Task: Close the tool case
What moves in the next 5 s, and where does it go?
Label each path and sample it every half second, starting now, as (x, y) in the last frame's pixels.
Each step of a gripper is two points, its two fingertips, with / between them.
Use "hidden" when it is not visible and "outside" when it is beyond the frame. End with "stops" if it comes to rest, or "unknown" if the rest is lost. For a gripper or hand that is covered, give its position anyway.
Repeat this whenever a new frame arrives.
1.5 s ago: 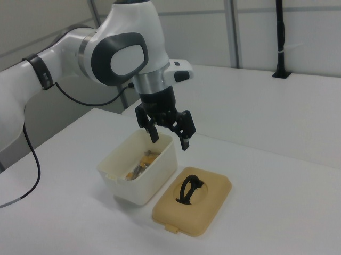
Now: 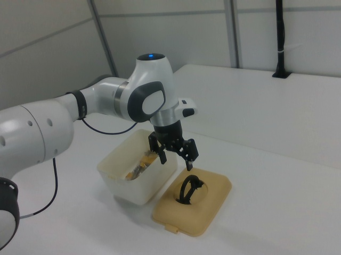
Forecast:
tan lid with black handle: (192, 200) (192, 200) (192, 200) (192, 200) (191, 198) (188, 190) (185, 181) (179, 172) (162, 166) (145, 160) (134, 155)
gripper: (190, 170)/(166, 164) (197, 178)/(174, 173) (195, 183)/(178, 180) (191, 185)/(183, 184) (189, 184)/(186, 184) (188, 176)/(186, 176) (186, 162)/(183, 162) (174, 154)/(172, 153) (150, 145)/(147, 144) (131, 142)/(129, 142) (127, 140)/(125, 140)

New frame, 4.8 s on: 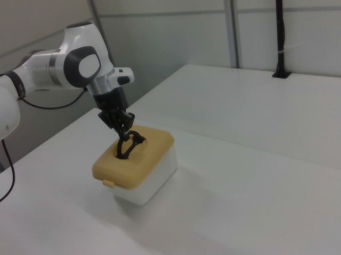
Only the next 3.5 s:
gripper: (128, 140)/(125, 140) (129, 140)/(126, 140) (129, 139)/(127, 139) (128, 139)/(125, 138) (132, 139)/(118, 135) (127, 137)/(109, 133) (132, 134)/(112, 131) (159, 139)/(136, 135)

